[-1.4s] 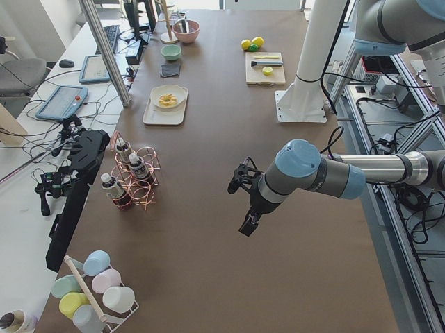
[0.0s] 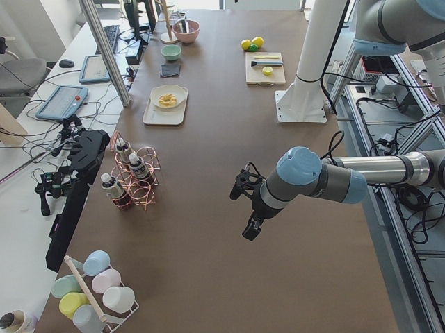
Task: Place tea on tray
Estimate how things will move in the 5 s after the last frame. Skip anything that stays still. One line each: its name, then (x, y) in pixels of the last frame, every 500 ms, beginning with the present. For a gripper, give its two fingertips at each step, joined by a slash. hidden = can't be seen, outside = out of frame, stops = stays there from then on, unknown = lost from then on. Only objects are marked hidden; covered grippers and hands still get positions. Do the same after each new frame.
robot's left gripper: (244, 234)/(254, 210) (211, 214)/(221, 191) (175, 178)/(185, 156) (149, 165)/(158, 145) (152, 157)/(159, 140) (143, 156)/(150, 139) (139, 162)/(145, 147) (137, 163)/(143, 149) (134, 163)/(139, 151) (129, 162)/(135, 151) (128, 162)/(133, 151)

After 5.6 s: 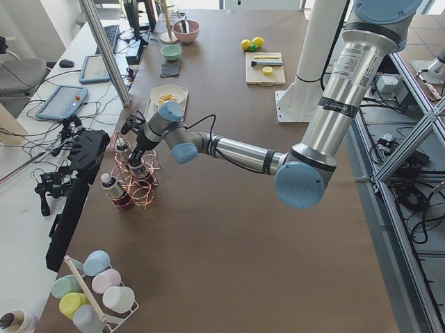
tea bottle with white cap: (141, 171) (141, 170) (134, 144) (141, 119) (171, 98) (195, 92) (217, 89) (226, 90) (228, 92) stops
tea bottle with white cap: (116, 191) (116, 191) (121, 190) (125, 189) stops
robot's left gripper: (130, 164)/(135, 155) (130, 160)/(133, 154) (118, 139)/(121, 133) (121, 100)/(124, 93) (160, 81)/(162, 76) (198, 76)/(198, 71) (215, 75)/(214, 72) (222, 79)/(221, 76) (222, 81)/(222, 78) (223, 83)/(222, 78) (225, 80)/(223, 70)

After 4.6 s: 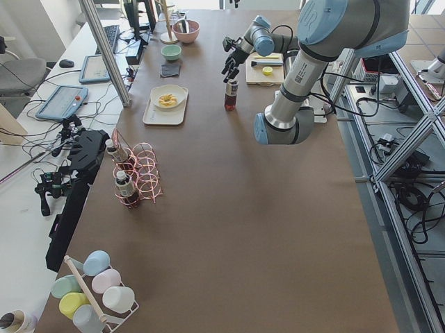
robot's left gripper: (223, 83)/(222, 77) (224, 79)/(224, 69) (210, 87)/(213, 77) (192, 110)/(199, 98) (189, 144)/(198, 127) (193, 165)/(202, 147) (201, 184)/(211, 166) stops
robot's right gripper: (234, 10)/(229, 6) (230, 9)/(225, 5) (214, 13)/(212, 8) (210, 28)/(209, 23) (223, 54)/(225, 49) (238, 69)/(240, 62) (233, 76)/(234, 67) (226, 82)/(225, 74) (226, 82)/(225, 75) (225, 82)/(224, 78) (218, 75)/(218, 72)

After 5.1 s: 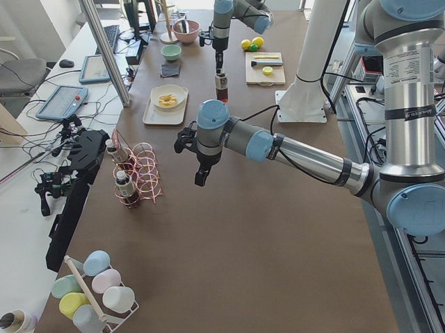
tea bottle with white cap: (222, 86) (193, 89) (179, 92) (168, 95) (166, 98) (164, 101) stops
robot's left gripper: (202, 184)/(211, 165) (202, 203)/(211, 182) (202, 240)/(211, 214) (206, 245)/(213, 218) (209, 245)/(216, 218) (209, 246)/(216, 219) (210, 247)/(216, 219) (210, 248)/(216, 220) (215, 251)/(220, 222) stops
robot's right gripper: (214, 74)/(214, 71) (187, 76)/(187, 72) (168, 79)/(168, 75) (157, 83)/(158, 80) (154, 87)/(155, 84) (155, 89)/(156, 85) (156, 89)/(156, 86) (155, 89)/(156, 85) (156, 91)/(156, 84) (154, 89)/(155, 79) (160, 71)/(160, 62)

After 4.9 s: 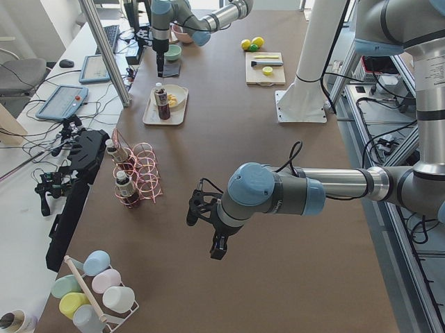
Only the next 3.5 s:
robot's left gripper: (213, 251)/(219, 223) (214, 253)/(220, 224) (214, 250)/(220, 222) (212, 246)/(220, 219) (213, 248)/(221, 222) (217, 257)/(223, 230) (220, 259)/(225, 231) (223, 260)/(227, 232)
robot's right gripper: (157, 79)/(157, 69) (174, 57)/(173, 49) (198, 31)/(195, 24) (218, 6)/outside outside outside outside outside

